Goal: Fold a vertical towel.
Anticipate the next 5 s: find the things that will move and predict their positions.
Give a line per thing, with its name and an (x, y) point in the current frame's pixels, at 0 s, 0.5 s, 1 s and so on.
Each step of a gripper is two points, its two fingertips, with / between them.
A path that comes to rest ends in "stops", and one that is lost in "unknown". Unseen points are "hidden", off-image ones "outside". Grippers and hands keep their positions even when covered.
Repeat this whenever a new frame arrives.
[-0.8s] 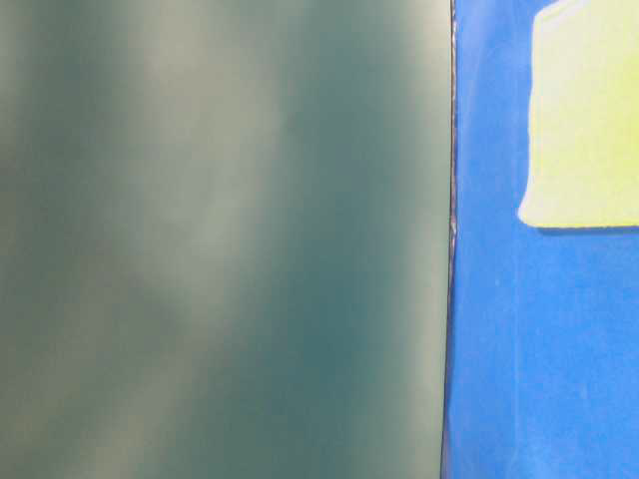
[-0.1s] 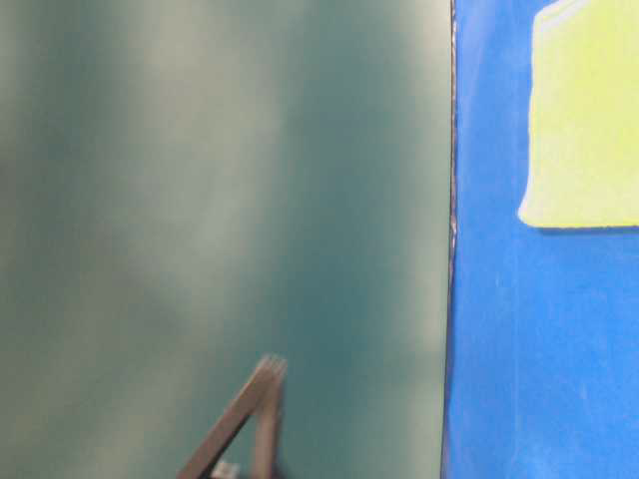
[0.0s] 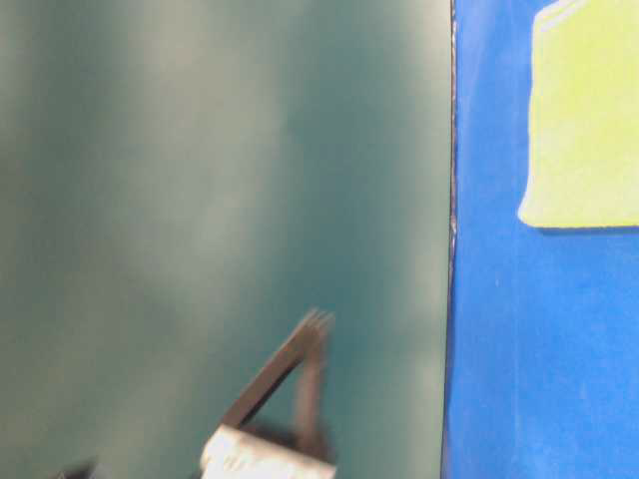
yellow towel: (586, 118) (586, 118) (586, 118) (585, 117) (574, 118) (558, 118) (539, 111) (563, 109) (597, 108) (612, 112) (612, 112)
robot's left gripper: (310, 323)/(310, 320) (466, 225)/(493, 191) (520, 212)/(552, 177) (537, 198)/(544, 191) (492, 197)/(498, 190) (479, 189)/(486, 182) (424, 191)/(430, 186) (518, 181)/(526, 176) (629, 155)/outside (636, 162)/outside (585, 198)/outside
robot's right gripper: outside (514, 42)/(485, 31) (555, 48)/(523, 35) (546, 45)/(532, 40) (510, 54)/(499, 47) (468, 65)/(459, 58) (417, 6)/(409, 8) outside outside outside outside

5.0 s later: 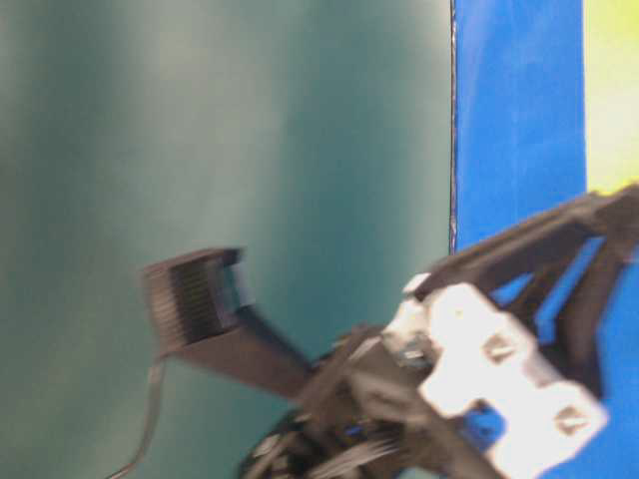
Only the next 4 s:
robot's left gripper: (577, 199)/(631, 192) (344, 265)/(351, 274) (161, 420)/(140, 457) outside outside outside outside outside outside

